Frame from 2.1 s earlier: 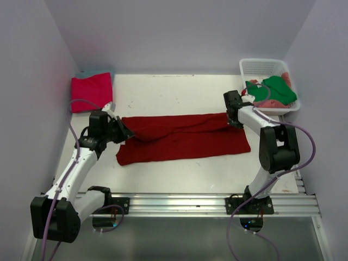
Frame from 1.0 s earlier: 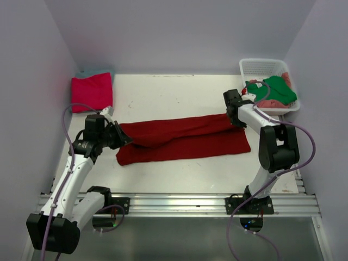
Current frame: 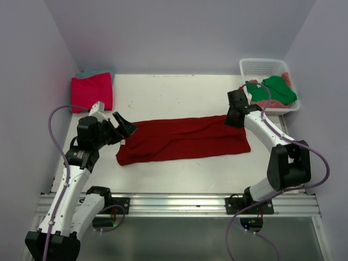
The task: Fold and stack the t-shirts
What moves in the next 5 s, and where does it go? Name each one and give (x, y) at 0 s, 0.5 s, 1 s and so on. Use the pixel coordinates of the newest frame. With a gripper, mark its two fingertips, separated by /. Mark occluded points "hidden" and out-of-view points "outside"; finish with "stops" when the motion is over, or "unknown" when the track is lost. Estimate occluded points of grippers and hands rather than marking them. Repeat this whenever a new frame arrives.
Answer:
dark red t-shirt: (183, 140) (183, 140) (183, 140) (183, 140) (180, 137) (181, 130) (174, 133) (169, 143) (170, 149) stops
robot's left gripper: (123, 133)/(136, 127) (143, 131)/(143, 131) (141, 130)/(141, 130) (141, 137)/(141, 137) (144, 130)/(144, 130) (150, 109)/(150, 109) (158, 98)/(158, 98) (161, 94)/(161, 94) (167, 93)/(167, 93) (168, 84)/(168, 84) (145, 65)/(146, 65)
robot's right gripper: (228, 124)/(231, 125) (195, 126)/(195, 126) (212, 124)/(212, 124) (234, 129)/(234, 129) (226, 140)/(226, 140) (215, 148)/(215, 148) (191, 163)/(191, 163) (177, 189)/(177, 189) (178, 194)/(178, 194) (177, 186)/(177, 186) (159, 135)/(172, 130)

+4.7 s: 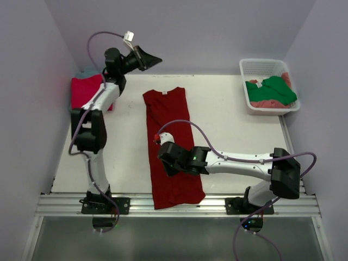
dark red t-shirt: (172, 149) (172, 149) (172, 149) (172, 149) (175, 145) (179, 138) stops
robot's left gripper: (161, 60)/(161, 60) (148, 102)/(150, 102) (150, 119)/(151, 119) (149, 128)/(150, 127) (150, 131)/(150, 131) (152, 133)/(152, 133) (153, 128)/(153, 128) (155, 113)/(155, 113) stops
robot's right gripper: (165, 169)/(165, 168) (176, 108)/(176, 108) (171, 100)/(171, 100) (175, 102)/(175, 102) (181, 99)/(181, 99) (195, 92)/(195, 92) (181, 83)/(187, 84) (170, 90)/(177, 90) (170, 105)/(176, 105) (172, 109)/(174, 109) (173, 109)/(173, 109)

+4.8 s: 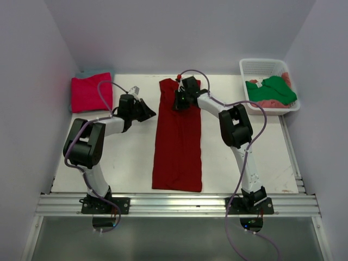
robot's left gripper: (155, 113)/(155, 113) (158, 114)/(158, 114) (161, 114)/(161, 114) (163, 109)/(164, 108) (166, 105)/(167, 101) (171, 104)/(172, 101) (170, 98)/(171, 96) (170, 87)/(171, 86) (170, 90)/(170, 90) (167, 103)/(167, 103) (171, 106)/(171, 106)
robot's right gripper: (173, 109)/(173, 109) (174, 110)/(174, 110) (175, 102)/(175, 102) (176, 103)/(176, 103) stops

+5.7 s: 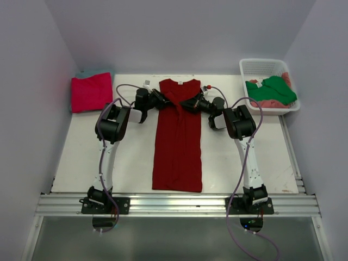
robot's left gripper: (174, 99)/(174, 99) (174, 99)/(177, 92) (177, 97)/(177, 95) (176, 101)/(176, 101) (173, 103)/(173, 103) (165, 111)/(165, 111) (163, 120)/(164, 120) (153, 111)/(161, 104) (155, 97)/(160, 93) (156, 103)/(159, 101) (160, 104)/(160, 104)
robot's right gripper: (179, 104)/(179, 104) (179, 104)/(179, 104) (179, 104)/(179, 104) (179, 104)/(179, 104) (179, 103)/(179, 103) (179, 105)/(179, 106) (183, 104)/(186, 106) (188, 115)/(192, 116) (190, 124)/(193, 124) (192, 128)/(195, 128) (192, 129)/(195, 129)

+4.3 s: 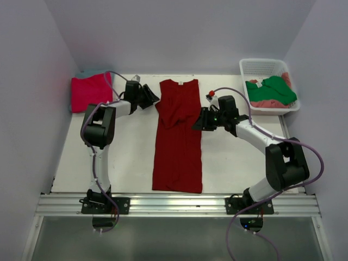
robot's left gripper: (153, 103)/(159, 99) (160, 104)/(160, 104) (160, 104)/(160, 104) (165, 92)/(165, 92) (168, 87)/(168, 87) (162, 83)/(163, 83) (154, 90)/(165, 84) (148, 119)/(159, 115) (144, 162)/(157, 159) (149, 175)/(162, 173) (154, 180)/(160, 179)
robot's right gripper: (192, 128)/(195, 128) (192, 129)/(195, 129) (192, 129)/(195, 129) (192, 130)/(195, 130) (193, 130)/(196, 131) (193, 130)/(196, 130) (194, 130)/(198, 130) (197, 133)/(202, 133) (199, 167)/(204, 167) (201, 176)/(207, 177) (196, 185)/(201, 186)

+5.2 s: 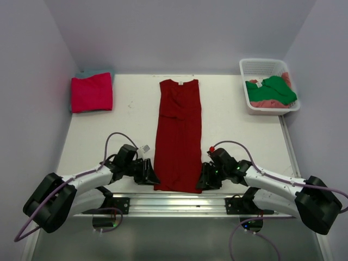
dark red t-shirt: (178, 138) (178, 138) (178, 136) (178, 129) (178, 121) (179, 115) (179, 112) stops
robot's left gripper: (155, 183)/(159, 182) (157, 185)/(157, 185) (157, 181)/(157, 181) (156, 165)/(156, 165) (161, 139)/(161, 139) (161, 123)/(161, 123) (159, 108)/(166, 106) (147, 98)/(161, 94) (168, 109)/(168, 109) (174, 112)/(174, 112) (174, 115)/(174, 115)
robot's right gripper: (196, 188)/(201, 189) (196, 189)/(200, 190) (197, 187)/(197, 187) (193, 162)/(193, 162) (197, 145)/(197, 145) (195, 119)/(195, 119) (193, 105)/(194, 105) (201, 103)/(209, 103) (189, 106)/(189, 106) (182, 115)/(182, 115) (184, 109)/(184, 109)

